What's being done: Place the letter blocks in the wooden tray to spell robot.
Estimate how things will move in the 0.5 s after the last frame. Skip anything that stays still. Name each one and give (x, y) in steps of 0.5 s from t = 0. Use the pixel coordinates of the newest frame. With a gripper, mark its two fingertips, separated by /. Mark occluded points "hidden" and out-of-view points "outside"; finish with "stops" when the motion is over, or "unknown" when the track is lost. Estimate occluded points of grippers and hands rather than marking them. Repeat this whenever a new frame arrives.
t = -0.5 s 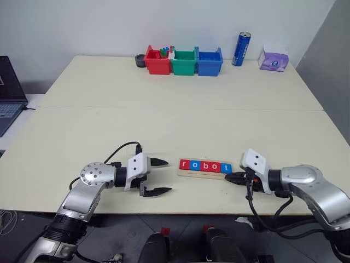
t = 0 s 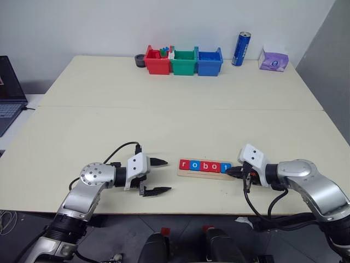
left gripper: (171, 188)/(168, 163) (168, 181)/(163, 158)
right gripper: (225, 173)/(225, 170) (229, 180)/(232, 165)

